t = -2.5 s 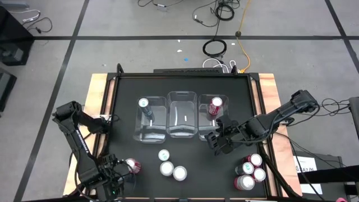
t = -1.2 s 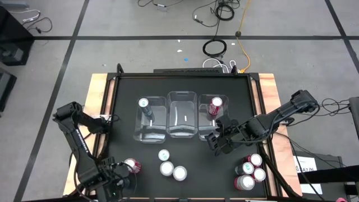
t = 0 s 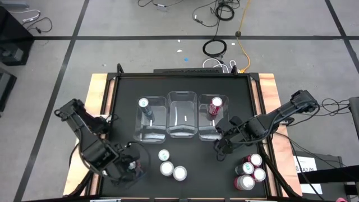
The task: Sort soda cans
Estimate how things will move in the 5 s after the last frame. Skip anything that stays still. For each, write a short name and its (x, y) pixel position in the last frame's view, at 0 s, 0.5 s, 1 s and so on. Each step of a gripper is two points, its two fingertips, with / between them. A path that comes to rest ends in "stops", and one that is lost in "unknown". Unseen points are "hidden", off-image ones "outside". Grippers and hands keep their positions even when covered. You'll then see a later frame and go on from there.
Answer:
slim silver and blue can: (127, 177) (141, 158) (150, 132) (154, 119) (155, 116) (157, 112) stops
robot's left gripper: (129, 164)/(134, 174) (140, 150)/(144, 160) (144, 119)/(149, 129) (152, 108)/(154, 118) (155, 103)/(156, 112) (155, 100)/(157, 109) (155, 102)/(157, 110) (156, 101)/(158, 109) (156, 100)/(158, 110) (154, 95)/(158, 105) (149, 103)/(153, 113)

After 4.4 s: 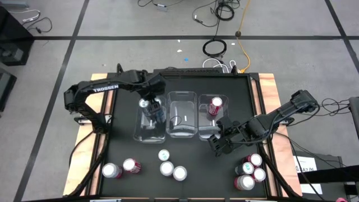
robot's left gripper: (154, 96)/(158, 107) (149, 100)/(154, 110) (144, 116)/(148, 127) (141, 126)/(145, 135) (130, 120)/(133, 130) (127, 117)/(129, 128) (127, 117)/(129, 128) (129, 118)/(131, 127) stops
robot's right gripper: (208, 139)/(218, 133) (208, 139)/(218, 132) (210, 142)/(220, 134) (226, 152)/(237, 145) (227, 154)/(238, 150) (230, 169)/(244, 166) (239, 176)/(252, 173) (244, 166)/(257, 162) (249, 158)/(260, 155) stops

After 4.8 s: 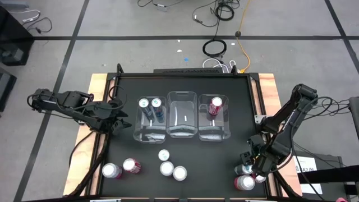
red soda can: (252, 160) (252, 160) (252, 160) (252, 160) (252, 160) (252, 160) (255, 158) (252, 149) (239, 134) (226, 126) (212, 118)
robot's right gripper: (249, 160)/(260, 157) (249, 161)/(260, 156) (249, 163)/(259, 157) (250, 164)/(262, 155) (253, 167)/(264, 157) (254, 168)/(265, 159) (255, 167)/(264, 160) (259, 153)/(269, 146) (239, 138)/(248, 131) (222, 128)/(230, 120) (210, 121)/(218, 114)

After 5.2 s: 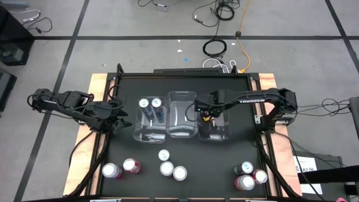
red soda can: (208, 114) (209, 110) (209, 107) (208, 107) (208, 107) (207, 108) (207, 105) hidden hidden hidden (207, 105)
robot's right gripper: (207, 119)/(215, 112) (204, 111)/(214, 107) (204, 108)/(214, 105) (203, 106)/(215, 103) (204, 101)/(216, 99) (206, 112)/(218, 110) (207, 114)/(219, 111) (207, 112)/(218, 109) (207, 110)/(219, 107) (210, 115)/(223, 112) (221, 123)/(233, 120)

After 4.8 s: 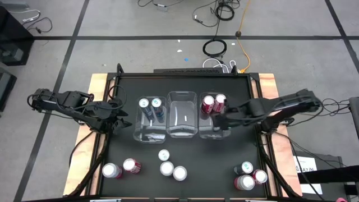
slim silver and blue can: (244, 169) (244, 169) (244, 169) (244, 169) (244, 169) (244, 169) (244, 169) (244, 169) (242, 167) (237, 159) (230, 154)
robot's right gripper: (216, 117)/(228, 115) (229, 134)/(242, 132) (236, 151)/(249, 148) (238, 163)/(251, 158) (240, 168)/(253, 162) (240, 171)/(253, 166) (241, 172)/(252, 167) (243, 171)/(251, 167) (241, 169)/(250, 166) (238, 157)/(246, 153) (235, 154)/(243, 149)

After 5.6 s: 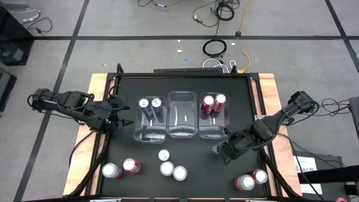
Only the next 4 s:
slim silver and blue can: (222, 148) (207, 141) (197, 135) (188, 128) (178, 122) stops
robot's left gripper: (130, 109)/(134, 122) (139, 111)/(140, 126) (148, 114)/(148, 129) (156, 116)/(157, 131) (169, 117)/(171, 131) (177, 117)/(179, 132) (180, 115)/(182, 129) (184, 117)/(185, 132) (185, 118)/(187, 129)
robot's right gripper: (224, 150)/(232, 145) (212, 144)/(218, 140) (193, 130)/(199, 125) (181, 124)/(186, 120) (182, 125)/(186, 120) (182, 125)/(187, 120) stops

